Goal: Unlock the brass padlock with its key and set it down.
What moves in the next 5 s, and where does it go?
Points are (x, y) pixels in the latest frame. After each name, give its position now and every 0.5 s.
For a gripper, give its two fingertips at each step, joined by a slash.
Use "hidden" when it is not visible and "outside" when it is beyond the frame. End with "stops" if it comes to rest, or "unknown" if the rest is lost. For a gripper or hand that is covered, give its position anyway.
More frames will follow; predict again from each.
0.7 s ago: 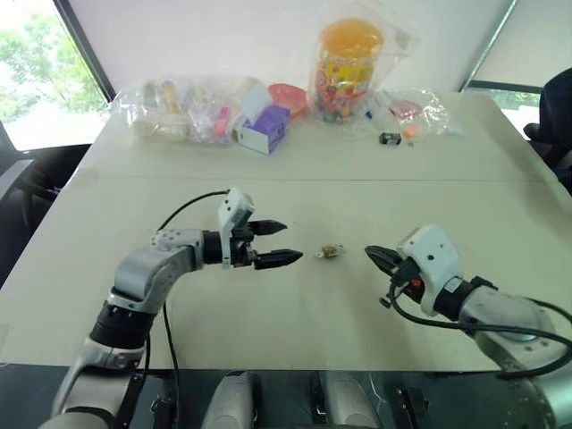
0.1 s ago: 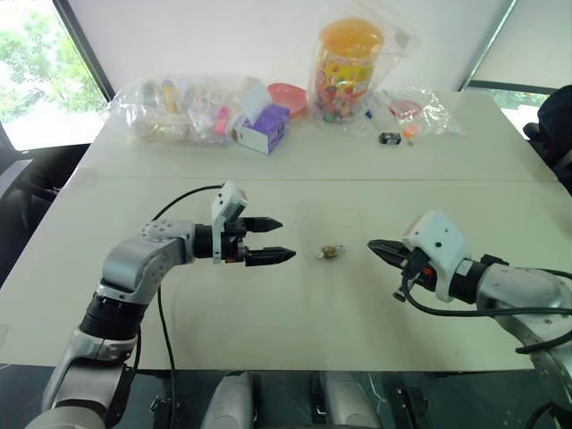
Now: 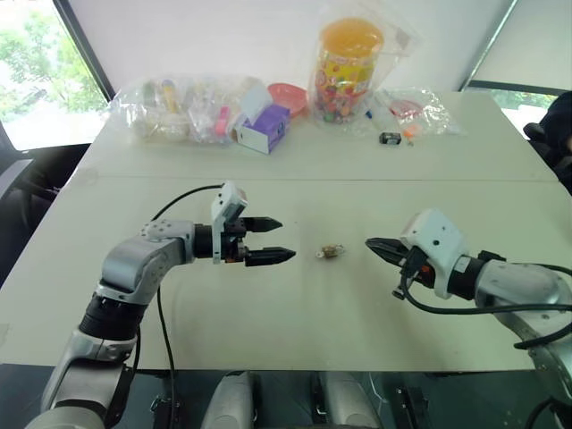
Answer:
brass padlock with key: (331, 251) (331, 251) (331, 251) (329, 248) (324, 230) (318, 220) (316, 221) (316, 226) (317, 233) stops
left gripper: (283, 224)/(297, 253) (281, 228)/(294, 259) (279, 233)/(291, 265) (280, 232)/(293, 264) (291, 219)/(304, 248) (300, 216)/(310, 238) (305, 225)/(310, 236) (306, 229)/(307, 232) (307, 228)/(309, 231) (309, 227)/(311, 230) (307, 225)/(315, 235)
right gripper: (367, 240)/(365, 243) (354, 236)/(349, 251) (340, 233)/(334, 259) (326, 230)/(321, 257) (318, 217)/(315, 237) (312, 210)/(310, 226) (308, 211)/(307, 228) (308, 215)/(307, 232) (310, 223)/(309, 240) (311, 231)/(312, 247) (311, 227)/(312, 245)

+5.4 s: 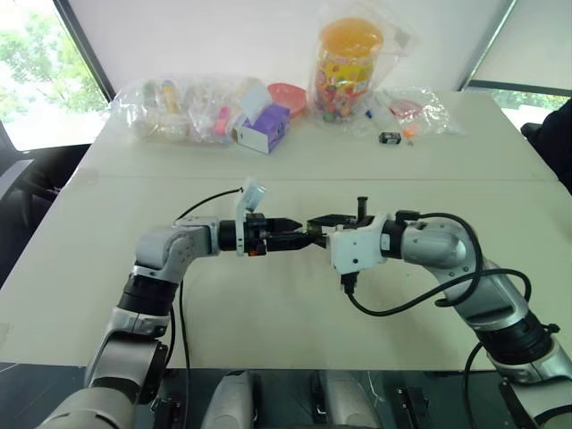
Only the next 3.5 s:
brass padlock with key: (316, 231) (315, 230) (306, 230) (305, 227) (309, 222) (324, 236) (329, 242) (321, 240)
left gripper: (303, 225)/(316, 238) (318, 225)/(321, 230) (309, 227)/(312, 232) (307, 224)/(310, 228) (310, 217)/(314, 222) (325, 232)/(328, 236) (323, 235)/(330, 243) (286, 226)/(302, 250)
right gripper: (307, 222)/(310, 240) (306, 220)/(308, 238) (316, 211)/(312, 232) (321, 217)/(315, 232) (317, 238)/(315, 241) (349, 248)/(346, 251) (352, 243)/(349, 246) (354, 244)/(352, 248)

